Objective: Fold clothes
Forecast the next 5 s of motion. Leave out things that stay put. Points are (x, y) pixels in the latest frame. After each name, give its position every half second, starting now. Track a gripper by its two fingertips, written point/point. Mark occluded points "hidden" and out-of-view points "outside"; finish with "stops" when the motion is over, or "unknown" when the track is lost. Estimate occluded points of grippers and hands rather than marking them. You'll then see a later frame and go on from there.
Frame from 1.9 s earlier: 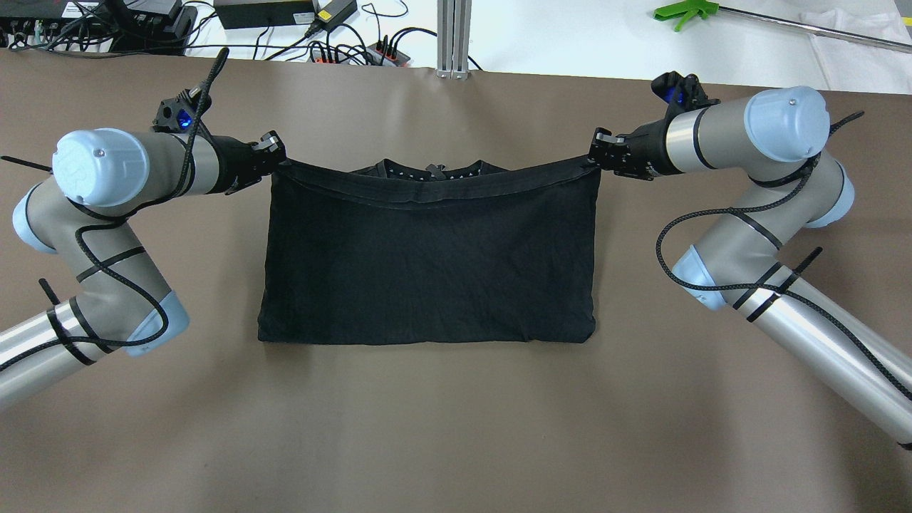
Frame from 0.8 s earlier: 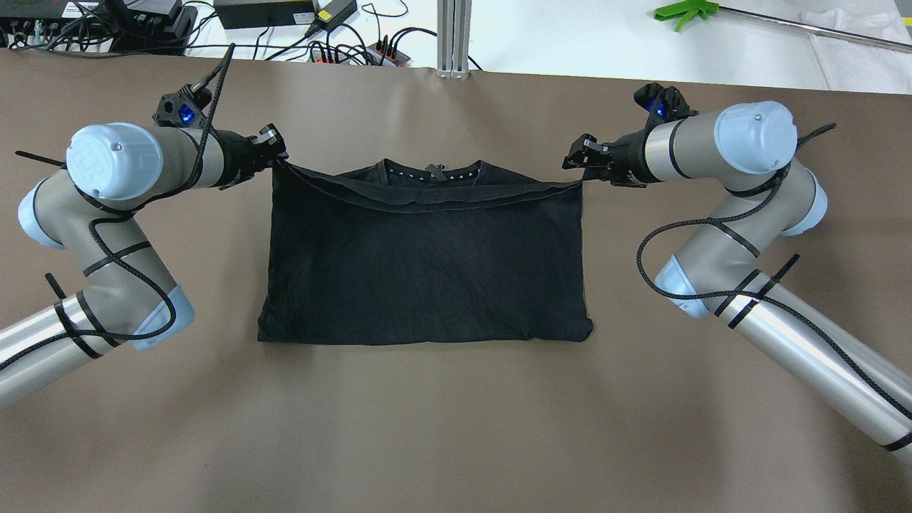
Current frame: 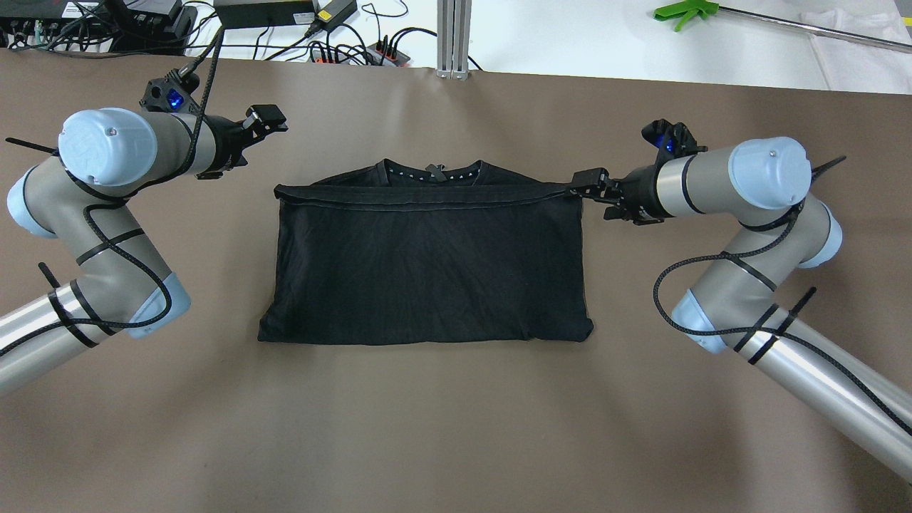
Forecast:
black T-shirt: (429, 258) (429, 258) (429, 258) (429, 258) (434, 270) (441, 285) (455, 327) (459, 347) (461, 355) stops
robot's left gripper: (246, 157)/(283, 126) (245, 157)/(282, 125) (244, 155)/(280, 124) (242, 157)/(279, 125) (241, 157)/(278, 126) (242, 159)/(280, 128) (242, 160)/(280, 129) (246, 159)/(283, 128) (247, 160)/(284, 129) (257, 191)/(295, 161) (278, 280)/(316, 250)
robot's right gripper: (567, 195)/(604, 214) (555, 276)/(592, 293) (567, 305)/(605, 323) (562, 321)/(592, 333) (571, 331)/(572, 331) (576, 369)/(577, 369) (569, 442)/(571, 442) (553, 489)/(554, 489) (537, 503)/(558, 507) (534, 450)/(583, 464) (541, 396)/(589, 407)

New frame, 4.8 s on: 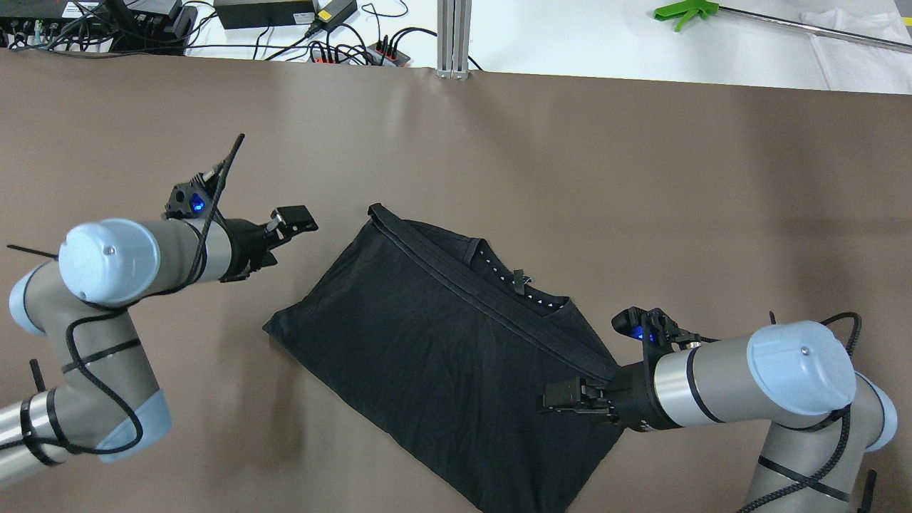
black T-shirt: (462, 359) (462, 359) (462, 359) (462, 359) (462, 359) (462, 359) (462, 359) (456, 344) (450, 326) (443, 309) (441, 298)
robot's left gripper: (276, 255)/(314, 224) (275, 318)/(313, 290) (253, 339)/(293, 312) (265, 340)/(305, 314) (266, 340)/(306, 315) (272, 341)/(308, 319) (295, 329)/(296, 328) (285, 309)/(286, 308) (309, 244)/(310, 243) (339, 184)/(340, 183) (367, 157)/(368, 156)
robot's right gripper: (539, 407)/(587, 419) (545, 376)/(592, 386) (547, 366)/(595, 378) (548, 366)/(595, 377) (549, 364)/(596, 376) (549, 362)/(596, 373) (549, 361)/(595, 372) (548, 360)/(595, 372) (547, 360)/(594, 372) (547, 360)/(594, 372) (542, 351)/(589, 363)

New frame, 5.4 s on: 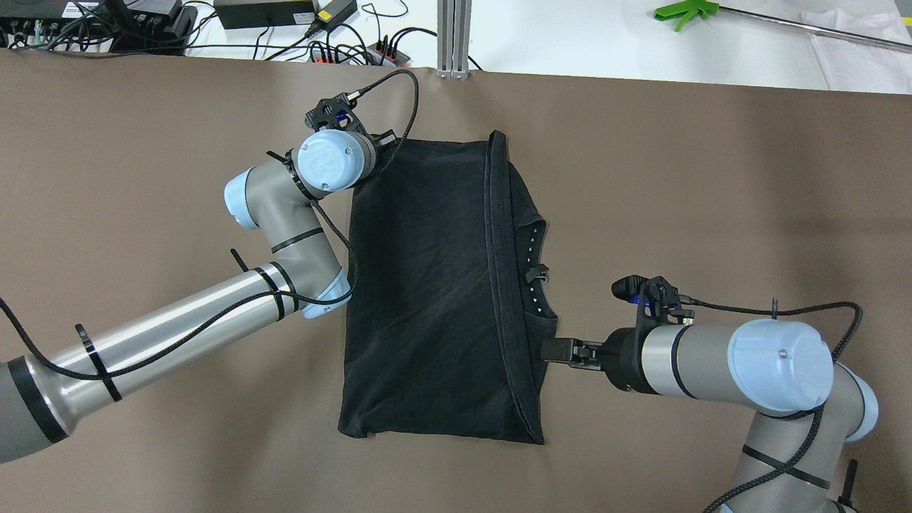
robot's left gripper: (373, 152)/(375, 151) (361, 122)/(392, 105) (316, 123)/(358, 102) (250, 153)/(293, 132) (237, 156)/(281, 135) stops
robot's right gripper: (538, 351)/(585, 361) (524, 335)/(571, 344) (498, 311)/(549, 310) (475, 290)/(525, 284) (461, 273)/(508, 265) (468, 253)/(514, 244) (479, 246)/(524, 237) (482, 246)/(526, 237) (487, 242)/(532, 233) (502, 233)/(547, 223) (517, 227)/(561, 216)

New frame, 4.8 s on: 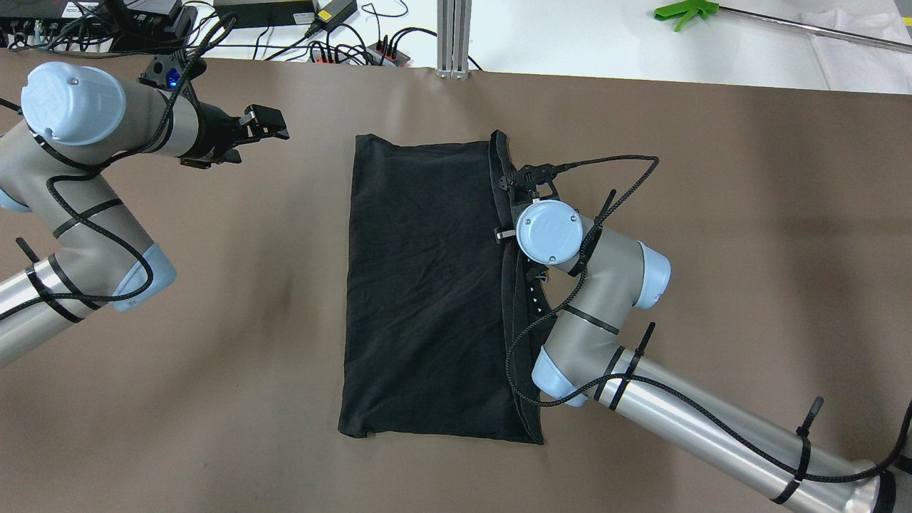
robot's right gripper: (512, 230)/(556, 220) (543, 220)/(587, 207) (555, 204)/(598, 190) (514, 199)/(559, 190) (501, 204)/(545, 194) (503, 215)/(546, 205) (520, 214)/(562, 204) (544, 205)/(587, 193) (524, 207)/(569, 198) (517, 268)/(561, 260) (547, 269)/(591, 262)

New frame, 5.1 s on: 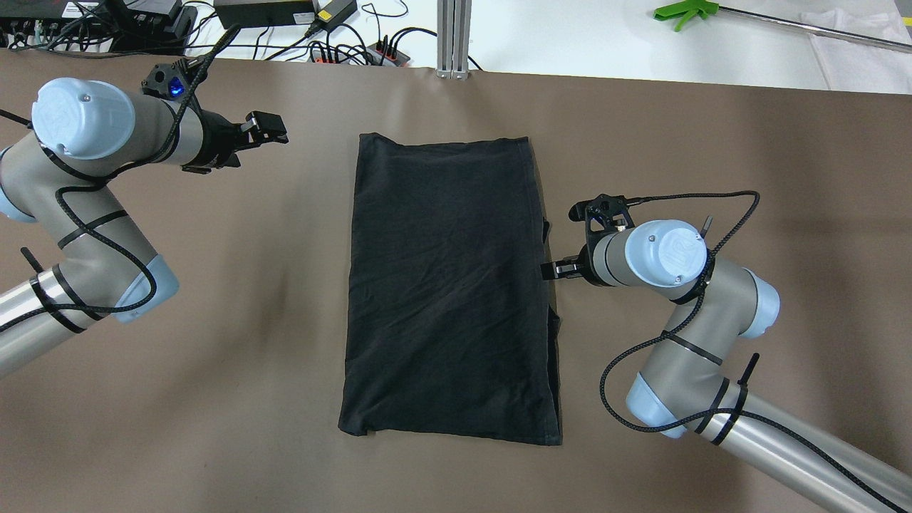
robot's right gripper: (552, 270)/(596, 262) (516, 256)/(562, 252) (488, 279)/(531, 282) (497, 320)/(539, 323) (494, 322)/(535, 326) (501, 323)/(542, 333) (506, 348)/(545, 370) (505, 385)/(544, 405) (497, 402)/(539, 421) (472, 395)/(512, 413) (463, 387)/(482, 396)

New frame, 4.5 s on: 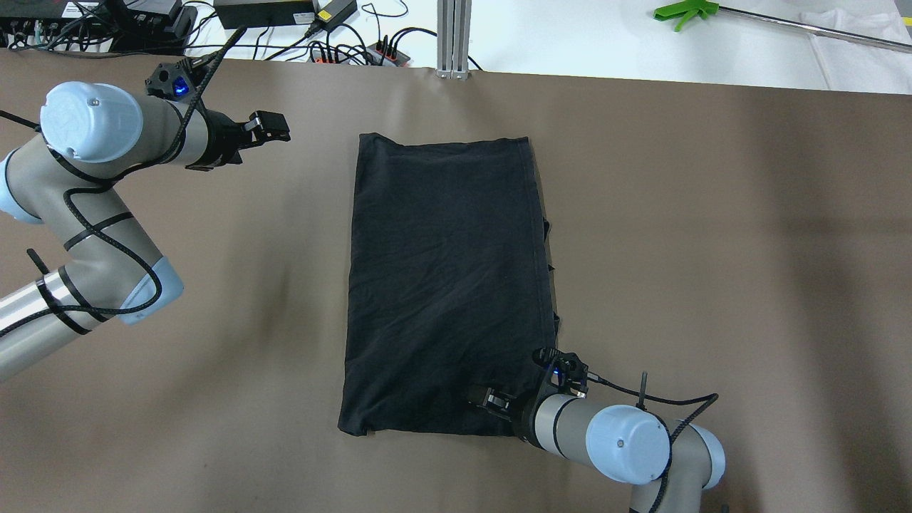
black T-shirt: (447, 291) (444, 286) (442, 284) (441, 284) (440, 284) (440, 284) (440, 284) (440, 284) (441, 284) (444, 298) (448, 326)
robot's left gripper: (242, 156)/(287, 136) (241, 158)/(285, 137) (242, 158)/(286, 138) (266, 184)/(308, 157) (295, 304)/(333, 268) (302, 391)/(338, 362) (304, 421)/(342, 396) (312, 424)/(349, 401) (328, 417)/(349, 405) (341, 408)/(343, 407) (339, 428)/(341, 427)
robot's right gripper: (472, 395)/(512, 413) (463, 387)/(483, 396) (470, 386)/(473, 387) (471, 388)/(474, 390) (470, 392)/(474, 394) (470, 393)/(473, 395) (470, 393)/(473, 394) (470, 391)/(473, 392) (470, 390)/(474, 392) (466, 394)/(470, 395) (482, 440)/(486, 441)

